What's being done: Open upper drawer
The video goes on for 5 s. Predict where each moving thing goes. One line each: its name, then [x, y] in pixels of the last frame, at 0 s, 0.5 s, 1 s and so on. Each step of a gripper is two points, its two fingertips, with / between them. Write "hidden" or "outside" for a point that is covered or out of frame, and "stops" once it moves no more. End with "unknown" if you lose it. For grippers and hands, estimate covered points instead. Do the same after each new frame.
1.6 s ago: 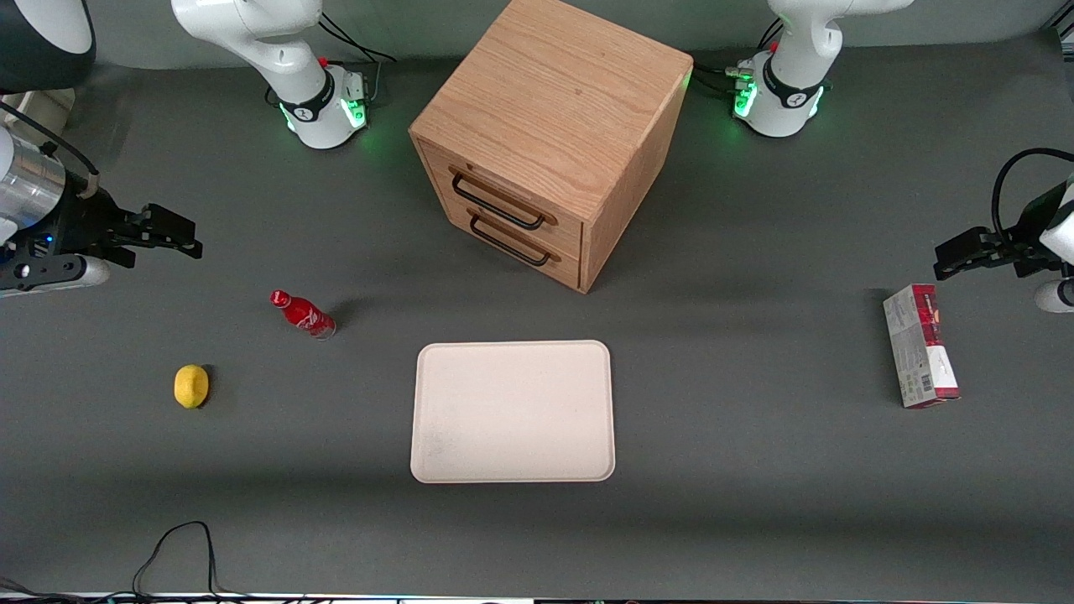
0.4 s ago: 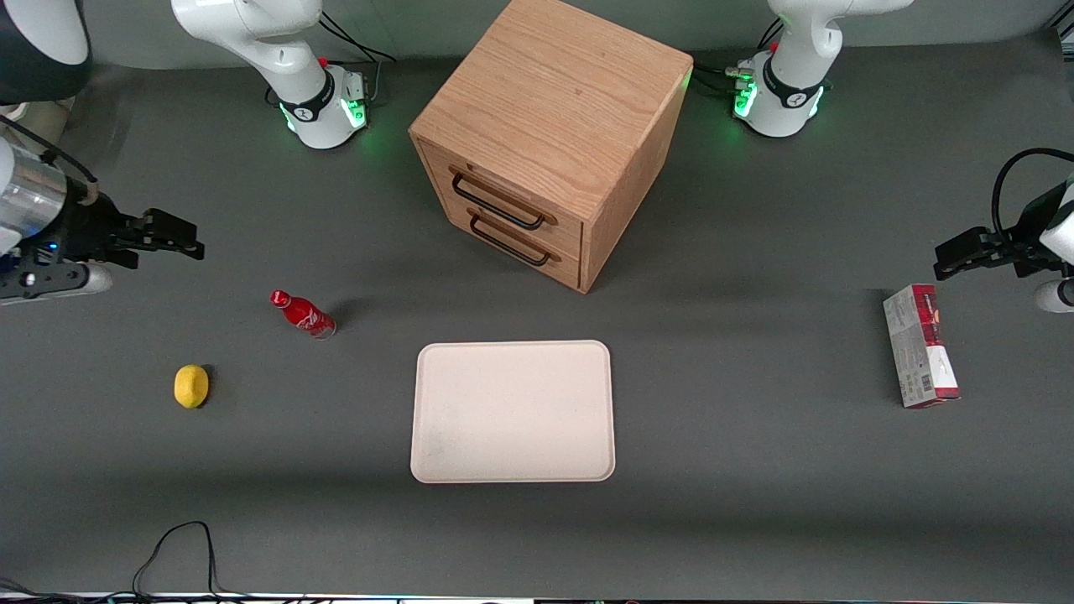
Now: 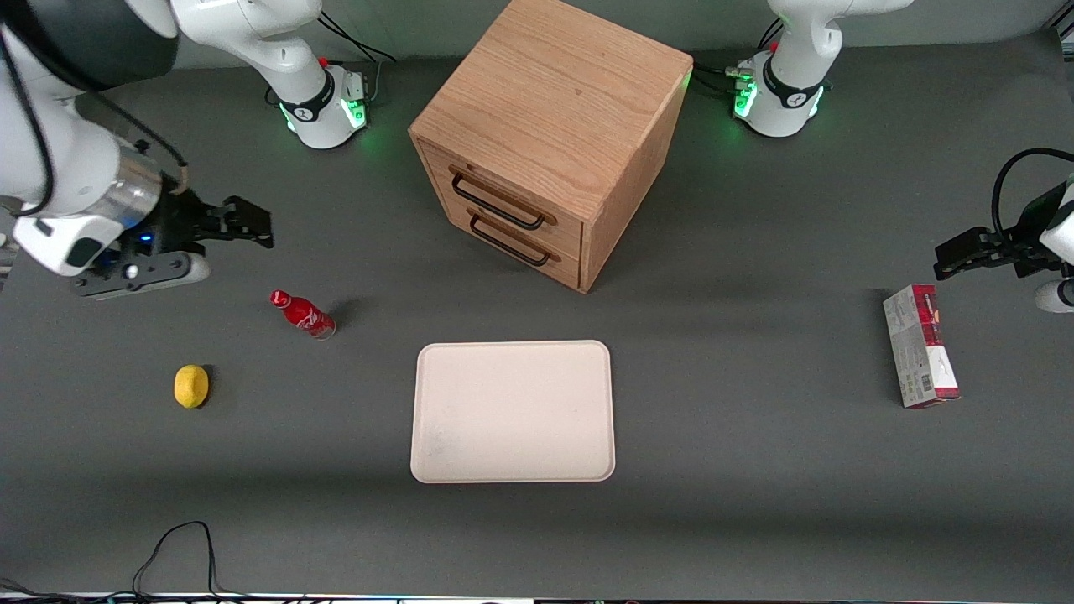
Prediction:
gripper: [208, 254]/[270, 242] [302, 238]/[366, 221] [323, 238]/[386, 220] [350, 236]/[411, 215] [397, 248]/[450, 212] [443, 258]/[480, 212] [461, 251]/[494, 206] [459, 248]/[490, 203] [453, 239]/[483, 196] [456, 240]/[486, 197] [462, 243]/[492, 201]

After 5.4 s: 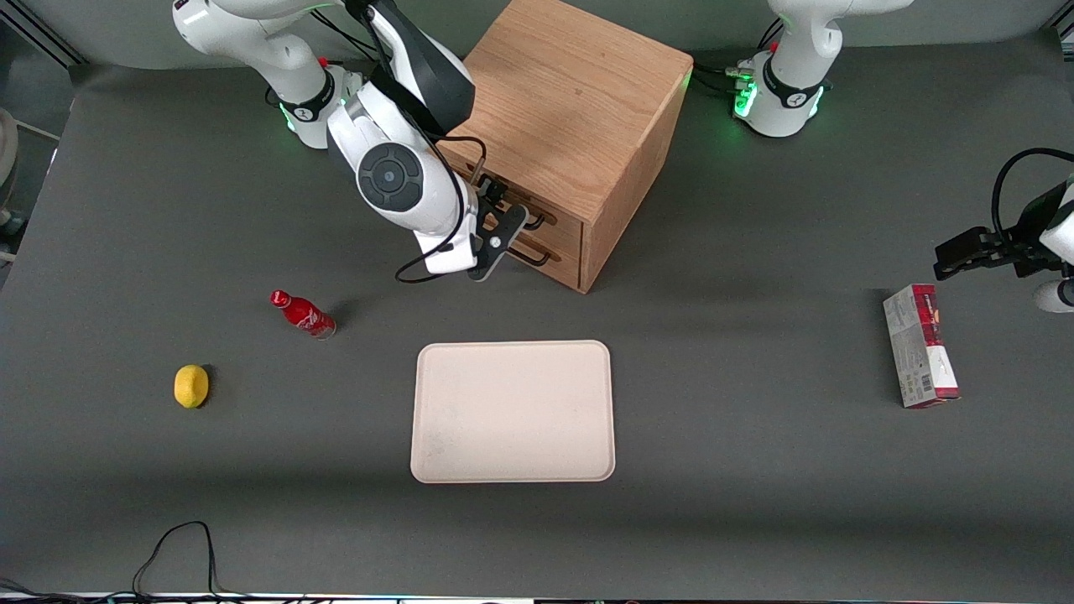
wooden upper drawer with black handle: [540, 139] [540, 139] [540, 140] [533, 151] [525, 162] [516, 175] [509, 186] [502, 198] [493, 210] [485, 223] [476, 235]
gripper: [468, 247]/[497, 205] [473, 250]/[502, 209] [473, 252]/[501, 209] [465, 262]/[493, 219] [450, 281]/[478, 237] [449, 298]/[478, 254] [437, 310]/[465, 266] [429, 323]/[457, 278] [422, 340]/[451, 295] [411, 353]/[441, 309] [400, 364]/[430, 320]

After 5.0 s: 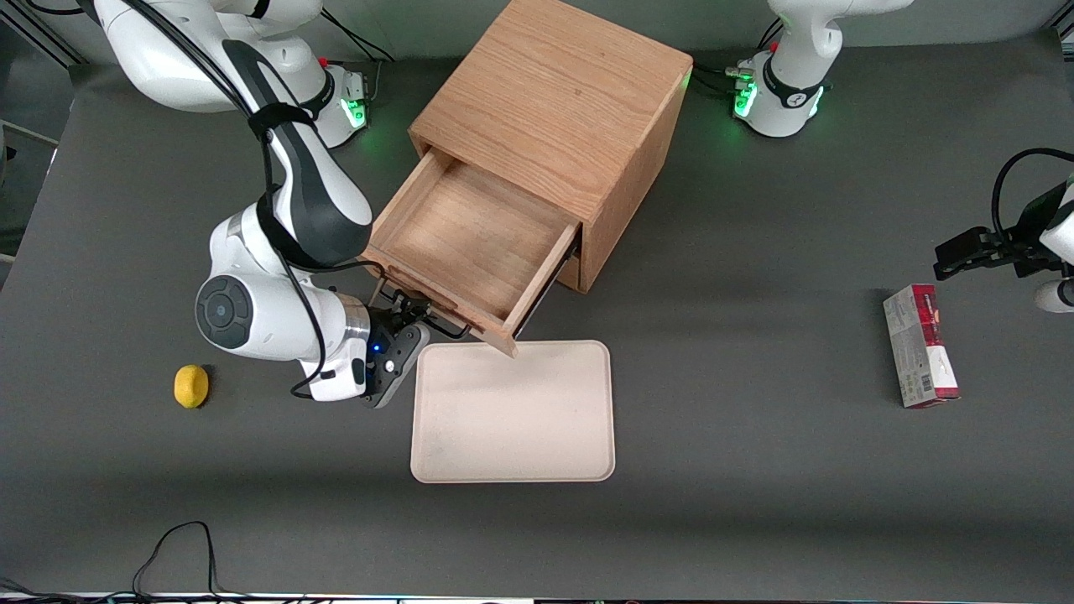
wooden upper drawer with black handle: [477, 235] [471, 243] [467, 249] [464, 254] stops
gripper: [401, 364]/[431, 319] [389, 372]/[419, 328] [385, 379]/[415, 334] [379, 385]/[409, 340] [375, 386]/[406, 342] [372, 387]/[403, 340] [364, 374]/[394, 326] [257, 345]/[300, 305] [182, 332]/[236, 316] [150, 320]/[208, 309] [150, 300]/[207, 288]

